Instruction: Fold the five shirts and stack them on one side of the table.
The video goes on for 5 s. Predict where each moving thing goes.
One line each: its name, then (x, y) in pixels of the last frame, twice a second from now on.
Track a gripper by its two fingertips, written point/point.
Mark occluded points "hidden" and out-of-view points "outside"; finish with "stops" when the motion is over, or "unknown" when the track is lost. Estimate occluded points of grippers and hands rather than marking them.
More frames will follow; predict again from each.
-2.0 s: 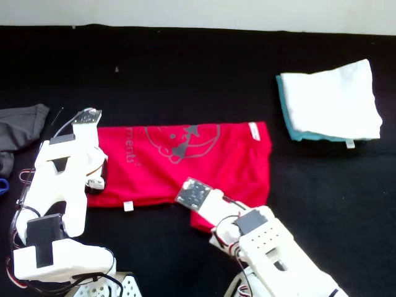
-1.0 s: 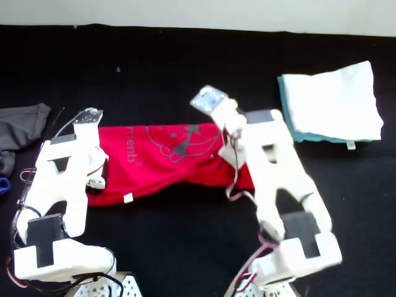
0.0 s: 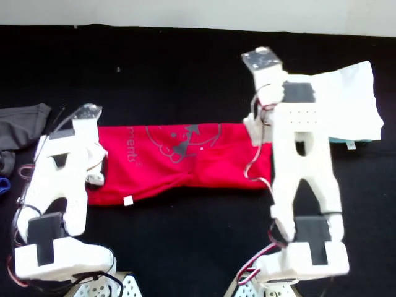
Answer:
red printed shirt: (174, 160) (174, 160) (174, 160) (161, 161) (139, 164) (153, 163) (170, 162) (181, 161) stops
left gripper: (97, 178)/(104, 174) (75, 160)/(93, 161) (78, 162)/(97, 163) (68, 161)/(77, 163) (48, 145)/(54, 145) (111, 137)/(116, 138) (167, 138)/(172, 140) (205, 137)/(211, 140) (190, 133)/(201, 140) (172, 143)/(181, 147) (194, 147)/(200, 151)
right gripper: (259, 137)/(270, 135) (267, 161)/(283, 158) (270, 168)/(286, 165) (270, 195)/(285, 192) (282, 216)/(295, 214) (286, 225)/(298, 224) stops

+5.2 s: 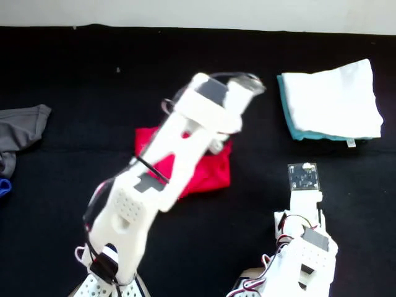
left gripper: (203, 148)/(208, 152) (206, 152)/(211, 155) (209, 155)/(214, 158) (206, 153)/(211, 157) (193, 144)/(199, 149) (189, 142)/(195, 146) (197, 148)/(203, 153) (205, 155)/(210, 159) (226, 179)/(231, 183) (231, 165)/(235, 170) (218, 183)/(223, 187)

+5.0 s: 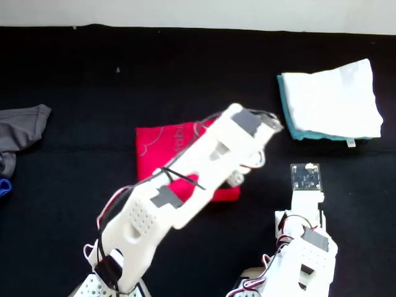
red printed shirt: (186, 163) (186, 163) (186, 163) (186, 163) (186, 163) (187, 163) (187, 163) (187, 162) (187, 162) (187, 159) (204, 147)
left gripper: (218, 183)/(223, 187) (227, 194)/(231, 199) (154, 174)/(160, 177) (94, 162)/(100, 163) (85, 178)/(92, 177) stops
right gripper: (286, 226)/(298, 225) (286, 226)/(298, 225) (269, 210)/(285, 207) (247, 197)/(266, 191) (217, 194)/(235, 183) (221, 180)/(238, 171) (225, 167)/(242, 159) (233, 150)/(249, 145) (206, 152)/(226, 145) (202, 147)/(214, 143) (226, 130)/(233, 127)

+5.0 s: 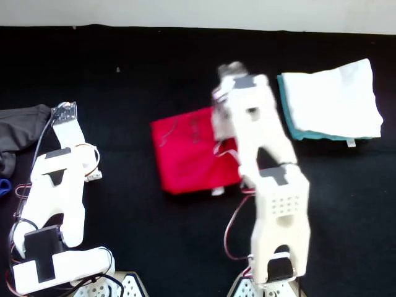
red printed shirt: (204, 147) (272, 114) (277, 127) (296, 93) (324, 97) (324, 92) (328, 92) (329, 92) (332, 95) (337, 99) (336, 98)
right gripper: (226, 130)/(233, 127) (291, 102)/(298, 101) (296, 118)/(303, 116) (306, 85)/(312, 84) (343, 90)/(350, 88) (343, 90)/(350, 88) (351, 90)/(358, 88) (361, 69)/(379, 69) (338, 88)/(356, 88) (342, 98)/(360, 98) (354, 55)/(375, 57)

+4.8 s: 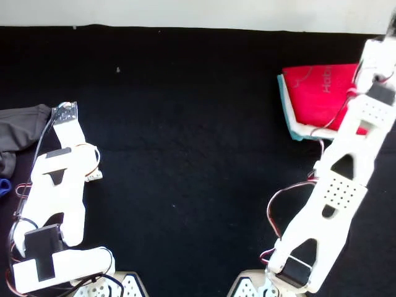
gray shirt: (16, 134) (16, 134) (16, 134) (16, 134) (16, 134) (26, 135) (51, 137) (109, 149) (131, 155) stops
left gripper: (85, 176)/(92, 176) (85, 176)/(92, 176) (59, 177)/(66, 174) outside outside outside (93, 111)/(99, 113) (167, 139)/(173, 142) (119, 131)/(143, 130) (53, 167)/(77, 160) (2, 208)/(22, 197)
right gripper: (368, 62)/(386, 64) (334, 45)/(359, 47) (288, 77)/(316, 77) (277, 114)/(304, 112) (265, 151)/(293, 147) (266, 177)/(293, 174) (286, 186)/(309, 187) (292, 188)/(314, 191) (261, 193)/(284, 190) (206, 204)/(225, 193) (156, 211)/(171, 194)

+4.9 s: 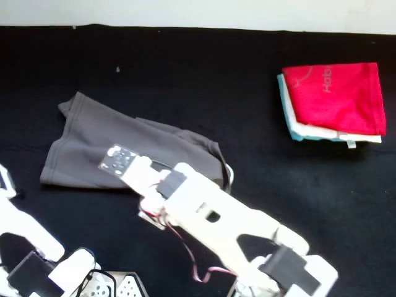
gray shirt: (133, 156) (133, 156) (136, 154) (149, 150) (172, 152) (175, 153) (182, 153) (183, 152) (186, 148) (187, 146) (188, 143)
left gripper: (3, 207)/(23, 196) (0, 212)/(16, 202) (15, 205)/(38, 195) (58, 191)/(83, 187) (85, 185)/(110, 187) (105, 179)/(127, 185) (89, 168)/(108, 171) (103, 179)/(122, 189) (111, 155)/(120, 158) (117, 159)/(129, 165) (122, 162)/(138, 172)
right gripper: (158, 213)/(173, 196) (150, 204)/(164, 187) (180, 180)/(186, 174) (231, 159)/(237, 155) (286, 151)/(293, 149) (291, 154)/(297, 153) (302, 150)/(309, 150) (303, 151)/(309, 151) (306, 156)/(313, 155) (300, 154)/(306, 153) (293, 151)/(300, 150)

